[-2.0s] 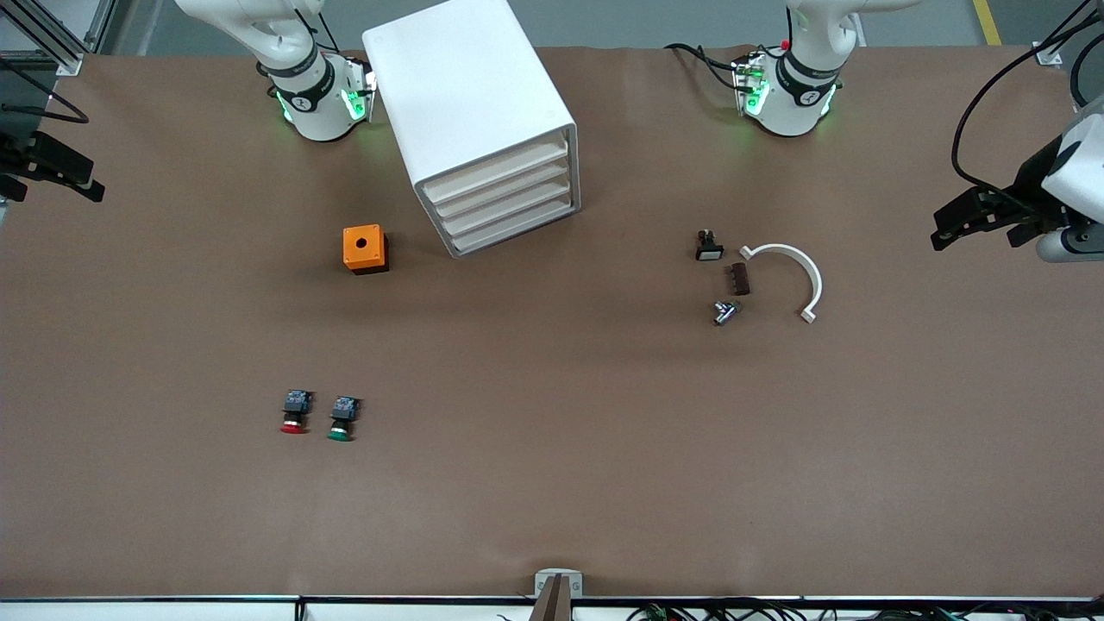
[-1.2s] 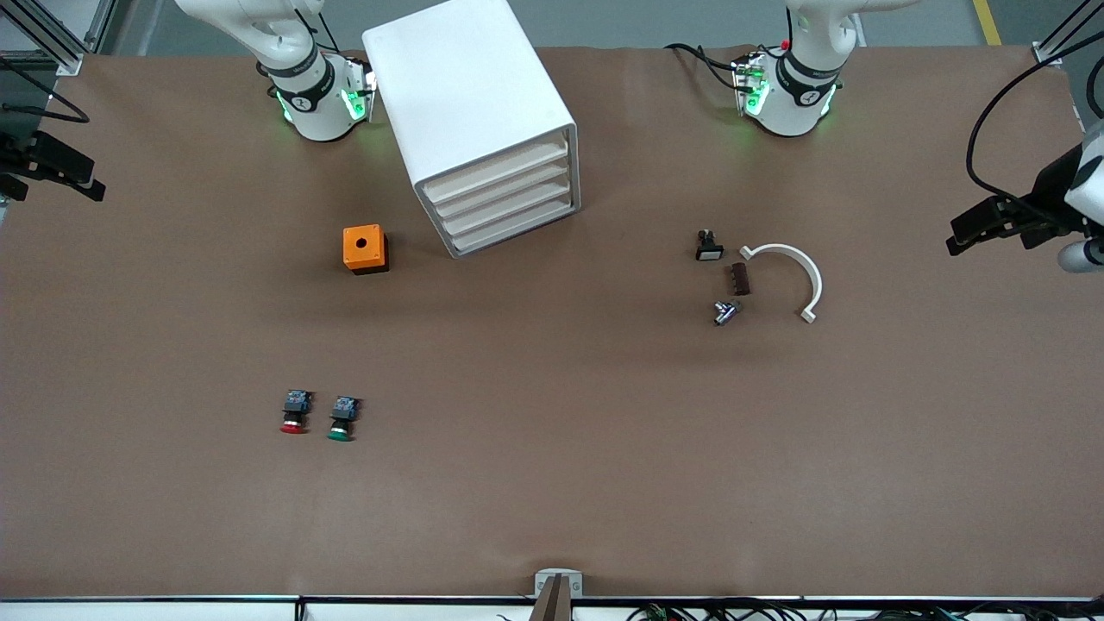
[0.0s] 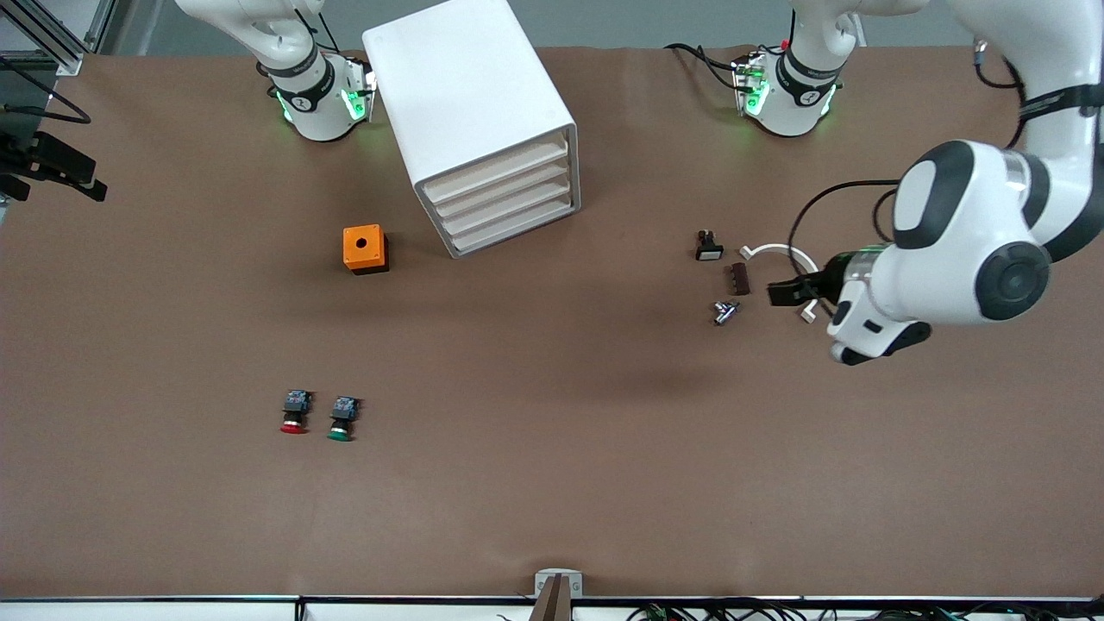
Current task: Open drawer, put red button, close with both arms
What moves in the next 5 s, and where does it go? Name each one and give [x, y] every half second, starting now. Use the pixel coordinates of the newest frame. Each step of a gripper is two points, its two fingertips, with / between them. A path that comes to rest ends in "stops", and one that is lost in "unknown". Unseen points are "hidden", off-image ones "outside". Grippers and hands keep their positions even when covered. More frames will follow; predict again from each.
white drawer: [481, 145] [481, 145] [481, 145] [481, 145] [481, 145] [481, 145] [481, 145] [483, 148] [493, 170] [508, 198] [513, 210]
robot's left gripper: [770, 290]/[821, 272] [669, 296]/[701, 251] [609, 280]/[619, 233] [581, 255]/[581, 221] [545, 209]/[546, 187] [531, 187]/[531, 170] [527, 176]/[527, 170] [527, 178]/[526, 173] [544, 207]/[543, 202] [559, 234]/[559, 230] [569, 252]/[568, 238]
robot's right gripper: [31, 195]/[103, 195] [38, 196]/[108, 195] [33, 196]/[104, 196] [32, 196]/[103, 196] [29, 196]/[101, 195] [94, 268]/[156, 269] [164, 335]/[219, 339] [238, 388]/[285, 394] [261, 405]/[305, 411] [272, 403]/[314, 410] [292, 404]/[311, 407]

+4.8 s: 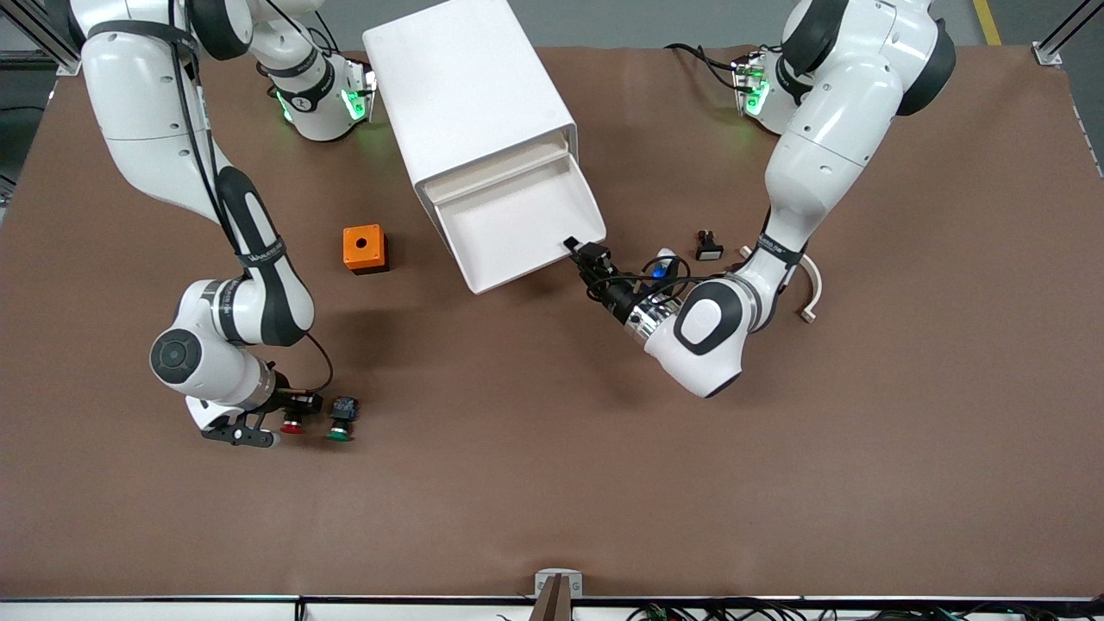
red push button: [295, 412] [298, 406] [314, 368] [396, 313] [477, 267] [522, 233] [536, 220] [536, 221] [536, 222] [536, 223] hidden
robot's left gripper: [566, 246]/[566, 240] [571, 270]/[575, 238] [573, 297]/[595, 253] [593, 324]/[622, 285] [576, 351]/[612, 318] [567, 350]/[608, 322] [560, 343]/[602, 318] [559, 341]/[601, 315] [561, 341]/[602, 315] [542, 314]/[582, 290] [512, 277]/[555, 257]
robot's right gripper: [285, 403]/[315, 408] [292, 399]/[311, 402] [306, 356]/[325, 366] [406, 294]/[423, 308] [485, 253]/[499, 269] [533, 220]/[545, 237] [545, 208]/[554, 224] [541, 206]/[553, 228] [515, 202]/[546, 239] [401, 234]/[449, 262] [231, 259]/[292, 268]

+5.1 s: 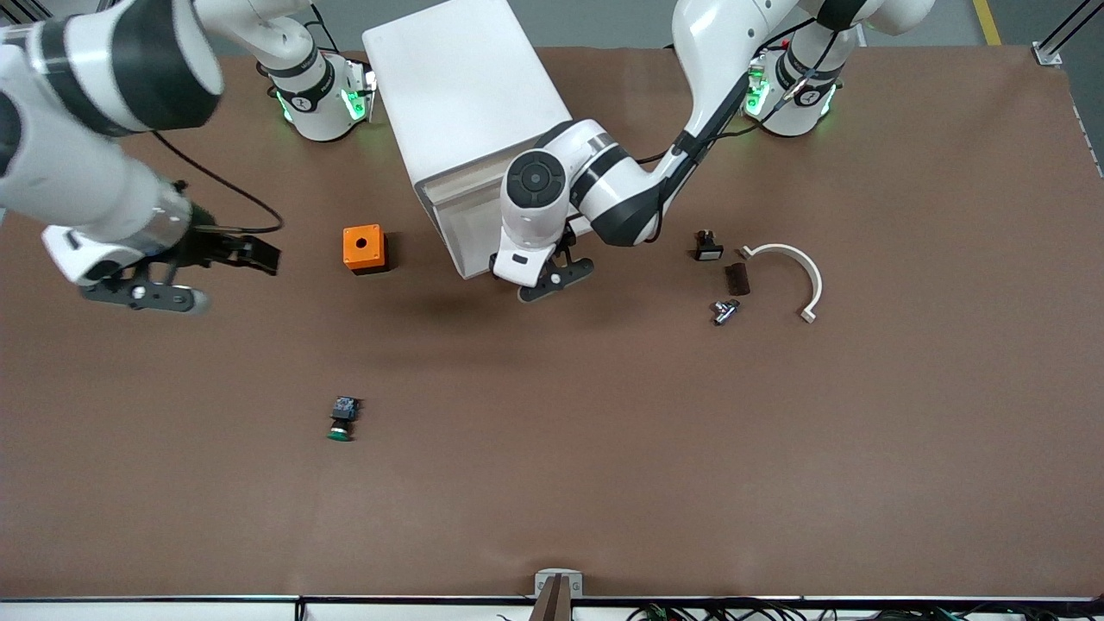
white drawer: [505, 195] [489, 164] [481, 145] stops
robot's left gripper: [509, 272]/[552, 252] [497, 243]/[539, 224] [488, 229]/[528, 207] [484, 219]/[521, 194] [487, 230]/[525, 204] [530, 272]/[574, 246] [700, 255]/[756, 236] [858, 244]/[918, 234] [902, 230]/[965, 224] [920, 245]/[984, 238] [935, 245]/[1003, 237]
robot's right gripper: [210, 261]/[272, 268] [89, 254]/[152, 252] [64, 248]/[131, 246] [47, 245]/[116, 244] [50, 234]/[118, 232] [35, 221]/[105, 219] [20, 200]/[94, 197] [31, 189]/[103, 186] stops

